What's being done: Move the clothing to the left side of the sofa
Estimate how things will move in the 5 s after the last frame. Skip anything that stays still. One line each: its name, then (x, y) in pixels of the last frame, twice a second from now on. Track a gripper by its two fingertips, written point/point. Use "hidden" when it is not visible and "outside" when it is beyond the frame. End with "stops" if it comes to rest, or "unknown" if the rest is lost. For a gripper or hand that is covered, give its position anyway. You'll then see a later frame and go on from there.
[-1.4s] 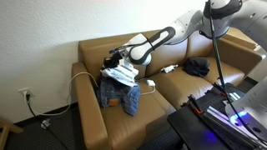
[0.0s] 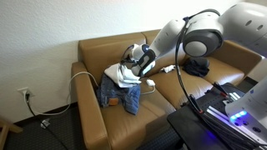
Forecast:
gripper: (130, 59)/(123, 63) (155, 63)/(146, 66) (168, 70)/(160, 70) (175, 72)/(167, 70) (168, 69)/(161, 66) (178, 70)/(171, 66) (180, 70)/(173, 66) (178, 71)/(170, 67) (174, 65)/(168, 60) (174, 65)/(168, 60) (173, 68)/(167, 64)

